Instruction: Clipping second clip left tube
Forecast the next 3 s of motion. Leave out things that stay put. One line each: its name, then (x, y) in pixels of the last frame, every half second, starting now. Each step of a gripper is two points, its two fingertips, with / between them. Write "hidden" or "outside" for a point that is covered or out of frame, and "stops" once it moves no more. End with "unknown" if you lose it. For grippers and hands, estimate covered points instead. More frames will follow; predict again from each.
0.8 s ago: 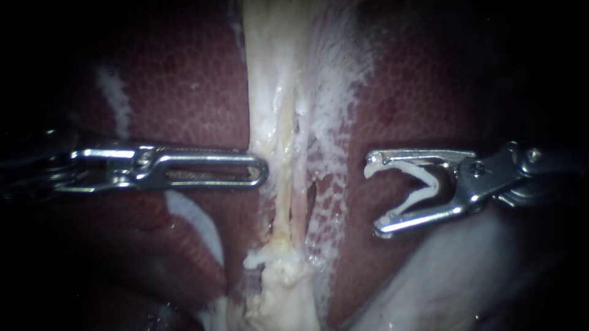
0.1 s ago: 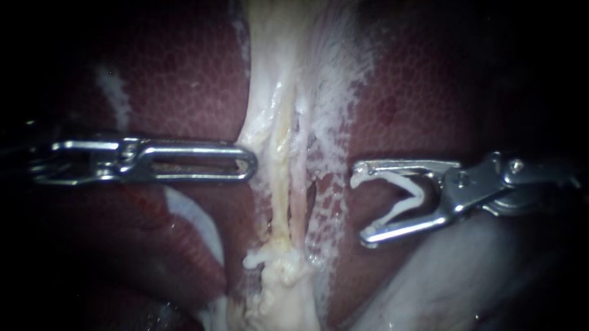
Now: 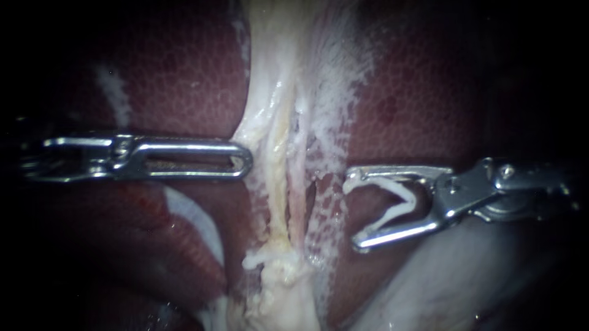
white surgical clip: (385, 205) (322, 236) (301, 243) (277, 251) (252, 259) (249, 258) (247, 244)
pale gallbladder neck with yellowish duct: (274, 147) (260, 149) stops
left gripper: (251, 155)/(250, 165) (230, 152)/(229, 161) (229, 154)/(228, 164) (231, 156)/(230, 165) stops
right gripper: (348, 173)/(354, 246) (288, 210)/(293, 271) (273, 217)/(271, 278) (247, 229)/(249, 286) (221, 242)/(227, 294) (217, 246)/(224, 291) (216, 239)/(218, 253)

